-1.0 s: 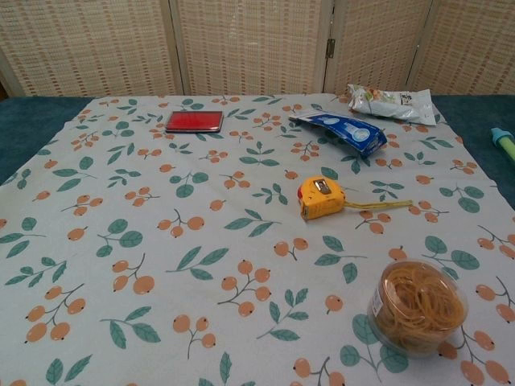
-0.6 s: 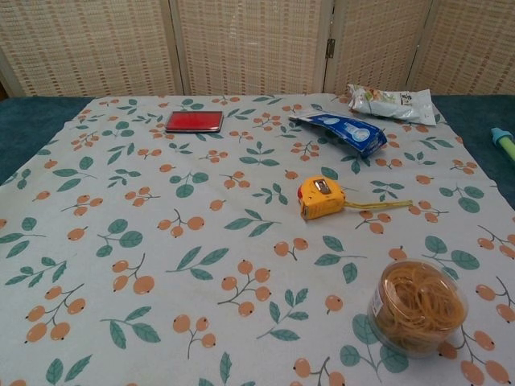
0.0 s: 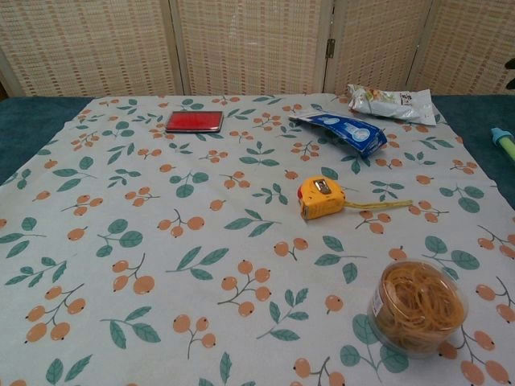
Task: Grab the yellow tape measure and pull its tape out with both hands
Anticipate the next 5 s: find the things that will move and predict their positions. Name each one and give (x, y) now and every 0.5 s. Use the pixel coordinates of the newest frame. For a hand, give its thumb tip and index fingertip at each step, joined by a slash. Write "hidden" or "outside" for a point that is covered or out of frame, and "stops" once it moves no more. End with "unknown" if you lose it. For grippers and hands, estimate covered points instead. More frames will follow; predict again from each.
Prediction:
yellow tape measure: (321, 198) (321, 198) (321, 198) (322, 198) (325, 185) (318, 149) (278, 114) (237, 97) (229, 97) (229, 101) (230, 103)
left robot hand: outside outside outside outside outside outside (126, 77)/(113, 8) (192, 80)/(173, 6) (216, 85)/(196, 14) (225, 86)/(204, 16) (224, 83)/(202, 17)
right robot hand: outside (392, 187)/(341, 127) (353, 211)/(304, 162) (340, 216)/(297, 178) (336, 202)/(305, 172) (323, 167)/(302, 133) (279, 132)/(270, 92) (235, 115)/(236, 73) (225, 113)/(228, 71) (225, 117)/(227, 75) (227, 119)/(229, 78)

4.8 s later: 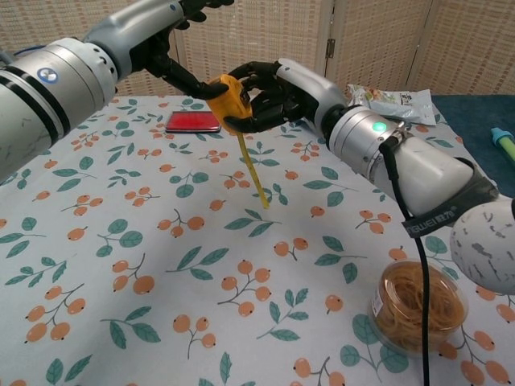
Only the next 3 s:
yellow tape measure: (229, 104) (232, 103) (233, 102) (235, 98) (241, 96) (274, 103) (354, 125)
left robot hand: (227, 87)/(205, 18) (220, 77)/(198, 17) (215, 71)/(214, 36) (214, 69)/(218, 54) (211, 62)/(211, 56) (178, 47)/(175, 42) (120, 46)/(118, 41)
right robot hand: (225, 120)/(227, 77) (230, 119)/(231, 78) (232, 118)/(233, 78) (233, 115)/(235, 75) (239, 113)/(241, 73) (274, 120)/(271, 81) (356, 142)/(345, 104)

